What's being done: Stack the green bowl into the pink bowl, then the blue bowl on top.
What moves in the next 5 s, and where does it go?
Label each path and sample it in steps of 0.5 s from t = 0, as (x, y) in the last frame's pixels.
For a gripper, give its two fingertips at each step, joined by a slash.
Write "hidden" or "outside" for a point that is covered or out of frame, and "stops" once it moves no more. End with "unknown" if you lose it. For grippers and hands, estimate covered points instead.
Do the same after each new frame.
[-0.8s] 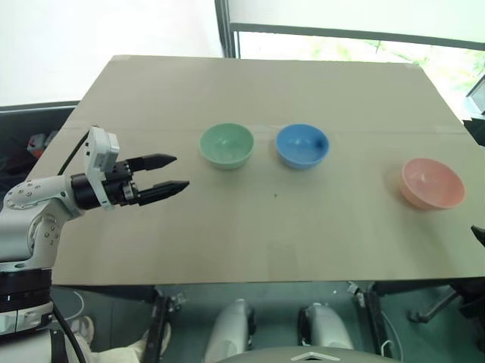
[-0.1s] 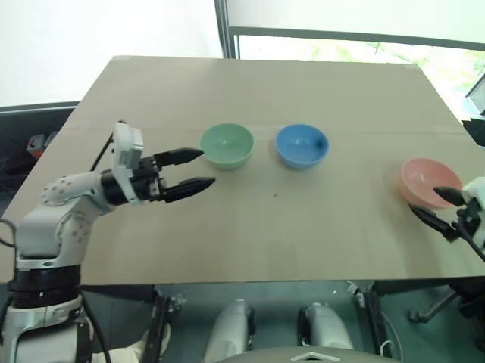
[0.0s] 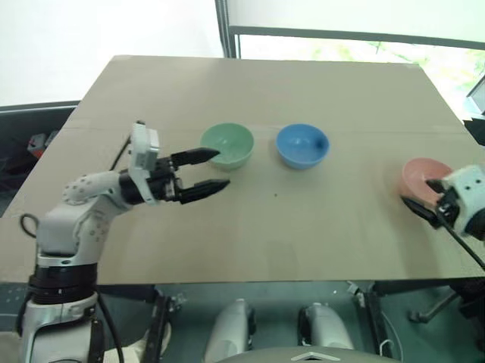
pink bowl: (431, 184) (433, 181) (341, 186) (316, 186) (316, 186) (316, 186) (316, 186) (311, 185) (315, 185) (311, 184) (309, 187)
green bowl: (227, 146) (227, 146) (227, 146) (228, 145) (225, 144) (261, 160) (297, 176) (313, 182) (317, 181) (314, 181) (312, 184)
blue bowl: (302, 146) (302, 146) (300, 143) (300, 142) (300, 142) (300, 141) (300, 140) (295, 139) (299, 138) (293, 137) (289, 137)
left gripper: (221, 152)/(230, 181) (241, 157)/(250, 190) (237, 163)/(248, 194) (225, 145)/(240, 173) (231, 150)/(238, 168) (270, 158)/(270, 180) (310, 166)/(301, 193) (308, 144)/(305, 177) (246, 151)/(257, 183) (224, 165)/(239, 197) (219, 165)/(235, 198)
right gripper: (400, 197)/(424, 181) (398, 192)/(411, 188) (315, 214)/(326, 198) (286, 192)/(306, 159) (285, 182)/(308, 150) (324, 201)/(356, 171) (362, 219)/(403, 191) (362, 208)/(402, 175) (333, 147)/(359, 125) (320, 142)/(328, 109) (314, 147)/(313, 123)

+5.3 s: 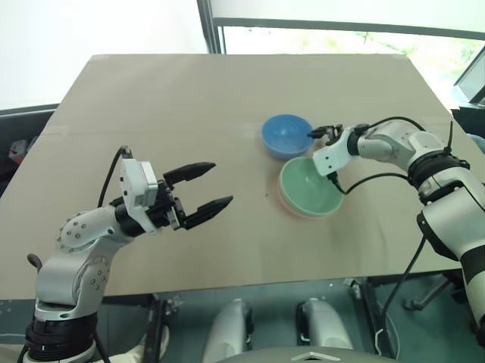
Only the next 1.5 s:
blue bowl: (287, 137) (298, 149) (309, 167) (318, 181)
left gripper: (216, 164)/(233, 197) (221, 165)/(236, 197) (227, 164)/(239, 195) (230, 162)/(241, 193)
right gripper: (311, 148)/(307, 135) (322, 165)/(319, 156) (336, 187)/(332, 174) (346, 205)/(339, 175)

